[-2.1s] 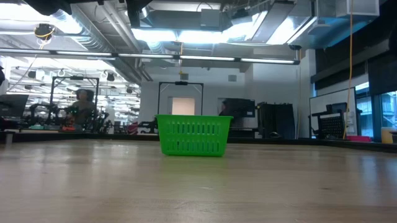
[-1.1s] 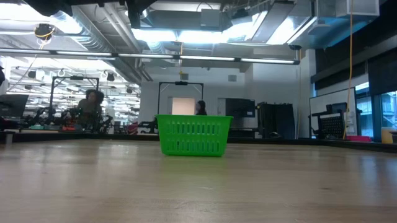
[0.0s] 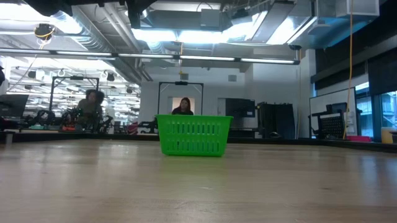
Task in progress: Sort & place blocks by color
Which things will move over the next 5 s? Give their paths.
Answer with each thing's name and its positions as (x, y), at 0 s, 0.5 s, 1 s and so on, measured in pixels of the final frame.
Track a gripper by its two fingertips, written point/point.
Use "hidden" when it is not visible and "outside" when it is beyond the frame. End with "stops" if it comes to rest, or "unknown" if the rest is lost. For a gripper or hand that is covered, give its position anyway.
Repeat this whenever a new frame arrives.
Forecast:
teal green block: hidden hidden (366, 39) (235, 4) (233, 5) (201, 70) (194, 115) (193, 124) (194, 131) stops
robot's right gripper: outside outside (355, 42)/(362, 60) outside/(229, 9) outside/(227, 10) (194, 68)/(197, 76) (193, 123)/(197, 128) (192, 122)/(196, 127) (186, 116)/(193, 126) (228, 82)/(228, 95) (247, 11)/(245, 38)

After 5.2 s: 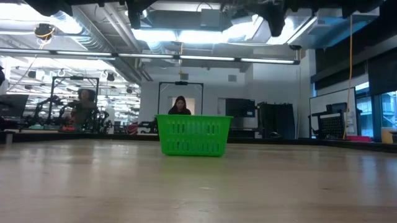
robot's left gripper: outside outside (155, 3)/outside (121, 28)/(121, 28) (113, 52)/(113, 52) (110, 66)/(110, 66) stops
robot's right gripper: outside/(243, 7) outside/(243, 3) outside/(243, 3) outside/(243, 3) outside/(243, 2) outside outside (328, 2)/(328, 2) (319, 57)/(319, 57) stops

